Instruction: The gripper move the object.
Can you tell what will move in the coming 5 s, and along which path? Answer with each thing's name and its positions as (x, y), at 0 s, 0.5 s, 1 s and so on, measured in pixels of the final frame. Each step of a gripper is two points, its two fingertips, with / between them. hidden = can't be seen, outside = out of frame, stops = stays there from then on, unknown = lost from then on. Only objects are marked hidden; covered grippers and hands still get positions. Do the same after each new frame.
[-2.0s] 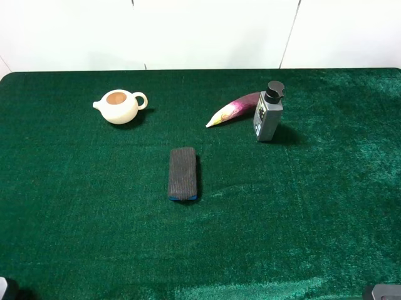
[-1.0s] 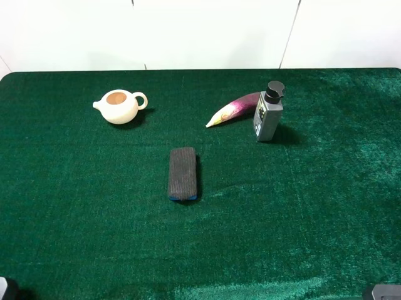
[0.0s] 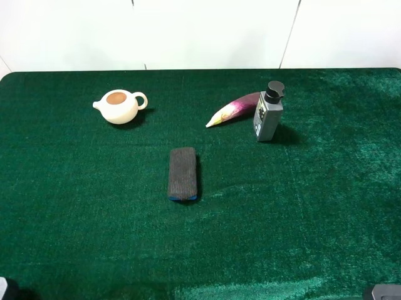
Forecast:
black robot gripper: outside outside (3, 62)/(19, 74) (42, 61)/(83, 76) (77, 77)/(113, 96) (102, 90)/(133, 112) (115, 101)/(143, 122) (117, 108)/(142, 129) (120, 112)/(137, 130) (125, 117)/(131, 123) (126, 115)/(131, 121)

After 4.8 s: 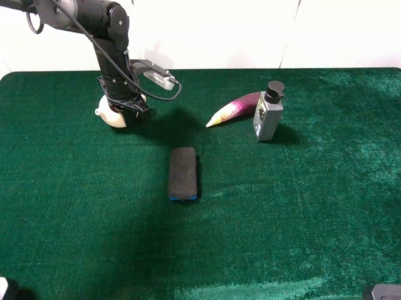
cream teapot: (119, 109) (119, 103) (116, 90) (115, 73) (129, 65) (159, 72) (192, 89) (219, 118) (230, 141) (235, 157) (236, 167)
black robot gripper: (125, 117)/(131, 123) (126, 112)/(131, 118) (124, 101)/(130, 107) (124, 83)/(130, 89) (138, 76)/(145, 82) (169, 87)/(176, 93) (202, 108)/(209, 114) (227, 138)/(234, 145) (236, 161)/(243, 168) (240, 174)/(246, 181) (241, 181)/(247, 188)

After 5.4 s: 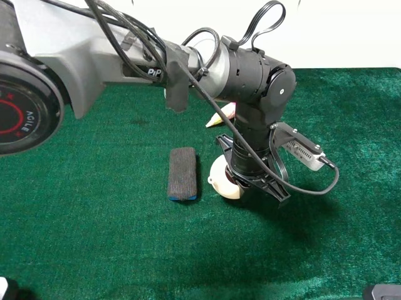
black robot gripper: (239, 186)/(245, 194) (233, 180)/(252, 205) (227, 175)/(259, 216) (237, 159)/(273, 198) (247, 131)/(288, 171) (238, 70)/(291, 113) (169, 33)/(229, 74) (75, 29)/(121, 68) (0, 47)/(21, 83) outside outside

